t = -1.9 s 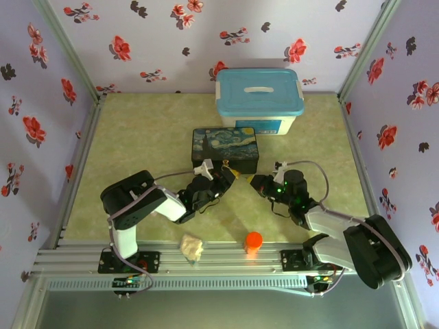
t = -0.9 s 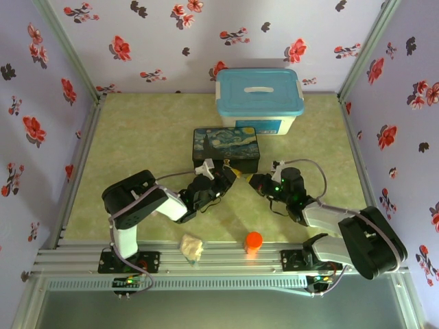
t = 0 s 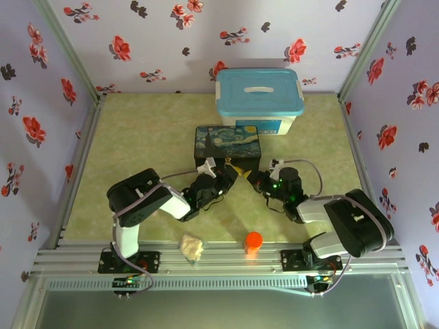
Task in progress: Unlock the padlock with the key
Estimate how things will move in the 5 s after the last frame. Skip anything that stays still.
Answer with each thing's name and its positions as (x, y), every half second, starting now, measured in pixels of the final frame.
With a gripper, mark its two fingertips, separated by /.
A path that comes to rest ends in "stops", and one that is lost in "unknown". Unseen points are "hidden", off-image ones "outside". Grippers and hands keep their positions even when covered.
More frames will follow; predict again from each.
small brass padlock: (232, 167) (230, 165) (230, 169) (229, 177) (228, 179) (227, 180) (226, 179) (226, 179) (222, 179) (218, 180) (214, 180)
small key: (242, 175) (241, 172) (239, 175) (238, 183) (237, 186) (235, 188) (234, 188) (233, 188) (228, 189) (222, 190) (217, 191)
robot's left gripper: (239, 171)/(240, 170) (237, 168)/(238, 166) (237, 171)/(237, 170) (234, 182)/(235, 181) (232, 183)/(233, 182) (233, 184)/(234, 184) (232, 184)/(233, 183) (232, 184)/(233, 183) (229, 185)/(230, 185) (222, 184)/(223, 184) (213, 183)/(215, 183)
robot's right gripper: (245, 175)/(245, 175) (242, 170)/(242, 170) (239, 175)/(241, 177) (245, 188)/(253, 189) (240, 196)/(246, 190) (236, 193)/(241, 188) (235, 190)/(236, 189) (234, 191)/(235, 190) (235, 187)/(242, 182) (242, 184)/(250, 181) (244, 184)/(251, 181)

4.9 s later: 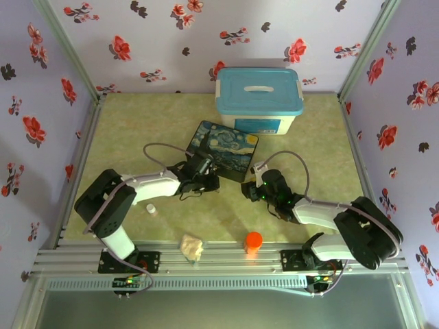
small key: (217, 191) hidden hidden hidden hidden hidden hidden hidden (205, 193) stops
robot's left gripper: (215, 184)/(217, 183) (208, 184)/(213, 184) (206, 184)/(210, 185) (202, 185)/(206, 185) (203, 186)/(208, 187) (198, 194)/(208, 196) (206, 189)/(216, 192) (195, 179)/(215, 181) (172, 161)/(195, 157) stops
robot's right gripper: (244, 183)/(251, 180) (244, 184)/(252, 182) (244, 185)/(252, 182) (244, 185)/(252, 182) (245, 186)/(252, 184) (245, 186)/(252, 184) (245, 184)/(253, 182) (233, 181)/(243, 178) (209, 184)/(218, 183) (204, 184)/(211, 184) (203, 184)/(210, 183)

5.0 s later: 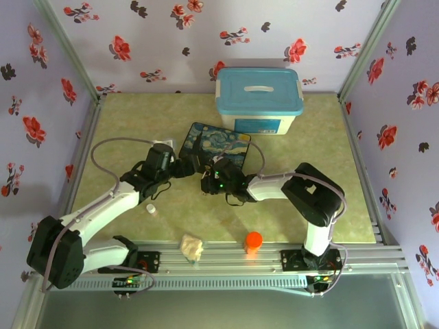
Starry Night tin box: (215, 152) (215, 152) (220, 152) (229, 152) (233, 153) (239, 153) (246, 153) (250, 151) (252, 151) stops
small brass padlock: (206, 180) (208, 180) (211, 180) (215, 182) (220, 182) (229, 181) (242, 180) (248, 178) (249, 177) stops
small key: (204, 193) (206, 193) (208, 194) (210, 194) (215, 194) (226, 194) (237, 194) (243, 191) (242, 188) (242, 185) (241, 182)
robot's left gripper: (172, 163)/(194, 160) (170, 163)/(192, 159) (169, 160)/(191, 156) (182, 145)/(204, 146) (199, 147)/(207, 148) (204, 149)/(209, 150) (215, 156)/(219, 156) (219, 158)/(223, 158) (220, 158)/(226, 158) (221, 157)/(231, 156) (220, 154)/(229, 154)
robot's right gripper: (203, 184)/(210, 183) (205, 187)/(211, 185) (207, 187)/(209, 186) (212, 184)/(213, 184) (217, 185)/(219, 186) (228, 185)/(230, 186) (242, 184)/(244, 185) (247, 181)/(249, 182) (248, 178)/(249, 179) stops

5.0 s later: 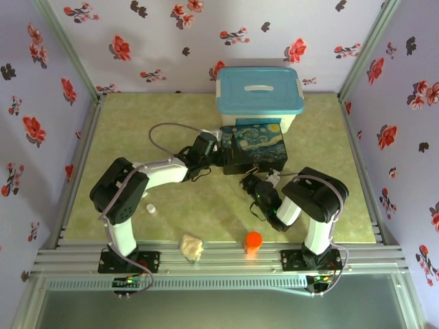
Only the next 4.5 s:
small brass padlock: (250, 174) (254, 171) (261, 168) (268, 166) (269, 173) (272, 187) (276, 193) stops
small key: (241, 182) (245, 179) (251, 173) (259, 171) (259, 180) (265, 194) (274, 201) (277, 203) stops
robot's left gripper: (220, 154)/(229, 154) (222, 153)/(229, 153) (222, 153)/(229, 153) (222, 153)/(229, 153) (220, 152)/(227, 152) (213, 150)/(222, 150) (197, 167)/(211, 166) (189, 150)/(207, 149) (135, 147)/(160, 145) (111, 163)/(135, 158)
robot's right gripper: (248, 175)/(249, 176) (251, 173)/(252, 174) (259, 168)/(259, 170) (267, 166)/(268, 168) (267, 177)/(268, 178) (270, 187)/(271, 188) (275, 194)/(279, 197) (277, 186)/(285, 189) (292, 158)/(316, 165) (297, 158)/(320, 163)

